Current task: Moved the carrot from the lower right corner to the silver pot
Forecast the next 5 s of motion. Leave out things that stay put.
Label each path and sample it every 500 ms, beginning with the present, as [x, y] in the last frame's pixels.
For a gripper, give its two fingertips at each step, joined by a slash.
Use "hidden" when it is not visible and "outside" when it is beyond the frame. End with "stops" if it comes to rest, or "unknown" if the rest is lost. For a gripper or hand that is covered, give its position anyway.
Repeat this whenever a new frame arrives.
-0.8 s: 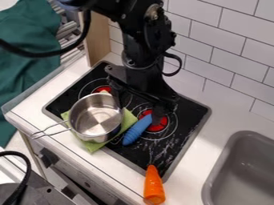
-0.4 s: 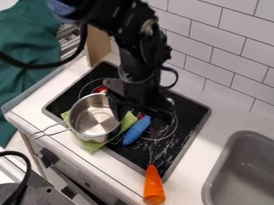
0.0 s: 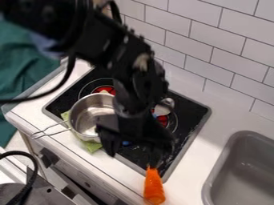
orange toy carrot: [154, 187] [154, 187] [154, 187] [154, 187] [154, 187] [152, 187] [144, 186] [147, 150] [132, 110] [95, 112] [87, 119]
black robot gripper: [111, 157]/[153, 169] [134, 181]/[177, 193] [136, 177]/[176, 185] [130, 171]/[166, 176] [130, 173]/[165, 178] [132, 179]/[165, 184] [127, 192]/[156, 197] [132, 152]/[159, 158] [119, 112]/[143, 120] [82, 116]/[106, 120] [69, 120]/[104, 123]

